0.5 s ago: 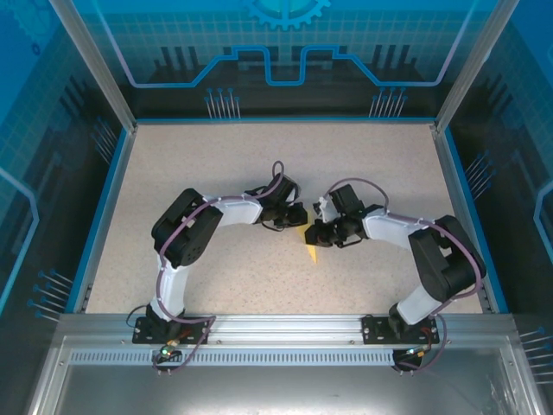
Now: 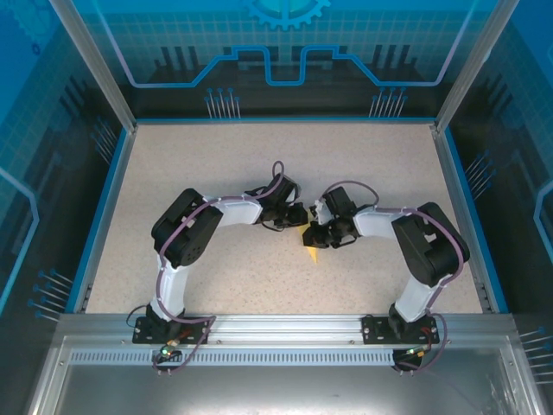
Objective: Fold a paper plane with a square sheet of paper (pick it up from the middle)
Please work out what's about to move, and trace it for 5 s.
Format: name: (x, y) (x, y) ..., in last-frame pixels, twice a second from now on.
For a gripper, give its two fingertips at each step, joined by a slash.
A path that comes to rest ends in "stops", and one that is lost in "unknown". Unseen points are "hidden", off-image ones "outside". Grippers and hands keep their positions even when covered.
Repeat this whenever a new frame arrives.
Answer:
robot's left gripper: (302, 223)/(305, 222) (302, 223)/(304, 223) (297, 222)/(304, 222) (291, 212)/(313, 212) (289, 225)/(310, 227) (292, 225)/(303, 227) (294, 226)/(295, 226) (300, 216)/(300, 216) (299, 225)/(299, 225) (295, 229)/(295, 229) (296, 230)/(296, 230)
robot's right gripper: (303, 245)/(304, 245) (311, 259)/(312, 259) (318, 248)/(325, 249) (337, 222)/(357, 228) (341, 221)/(366, 228) (340, 223)/(365, 230) (338, 223)/(364, 230) (333, 220)/(355, 227) (317, 226)/(333, 228) (302, 230)/(316, 231) (301, 242)/(316, 243)

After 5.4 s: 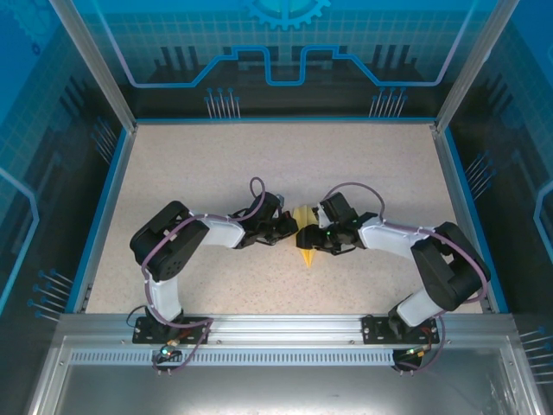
yellow paper plane: (306, 233) (308, 231) (310, 229) (314, 225) (313, 225) (310, 222) (297, 206) (291, 197) stops
robot's left gripper: (296, 229)/(296, 229) (296, 230)/(296, 230) (295, 231)/(297, 229) (266, 210)/(282, 203) (236, 215)/(263, 206) (231, 217)/(260, 207) (212, 216)/(241, 205) (207, 220)/(236, 209) (197, 218)/(228, 206) (160, 203)/(191, 191) (162, 206)/(193, 200)
robot's right gripper: (298, 244)/(312, 247) (303, 244)/(314, 245) (304, 243)/(311, 244) (316, 234)/(317, 233) (313, 235)/(316, 234) (314, 236)/(315, 236) (296, 213)/(297, 212) (293, 210)/(296, 210) (288, 200)/(304, 199) (355, 165)/(389, 170) (382, 196)/(413, 200)

